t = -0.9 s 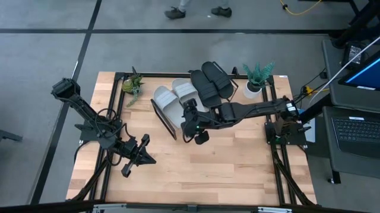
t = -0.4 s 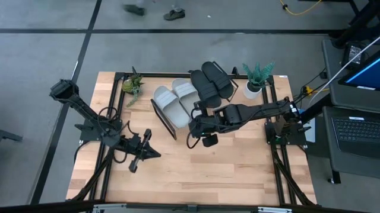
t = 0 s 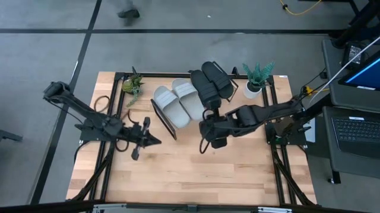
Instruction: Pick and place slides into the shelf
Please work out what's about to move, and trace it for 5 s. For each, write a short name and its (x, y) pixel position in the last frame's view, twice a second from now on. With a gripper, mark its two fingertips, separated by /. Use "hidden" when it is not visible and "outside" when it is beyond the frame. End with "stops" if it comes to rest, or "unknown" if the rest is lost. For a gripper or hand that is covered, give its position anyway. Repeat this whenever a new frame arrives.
robot's left gripper: (162, 144)/(162, 144) (154, 133)/(154, 133) (148, 125)/(148, 125) (148, 127)/(148, 127) (150, 127)/(150, 127) (152, 125)/(152, 125) stops
robot's right gripper: (204, 121)/(204, 121) (209, 128)/(209, 127) (221, 131)/(221, 131) (222, 137)/(222, 137) (222, 135)/(222, 135) (225, 124)/(225, 124) (228, 121)/(228, 121) (231, 124)/(231, 124) (231, 125)/(231, 124) (234, 129)/(233, 128) (238, 131)/(238, 130)

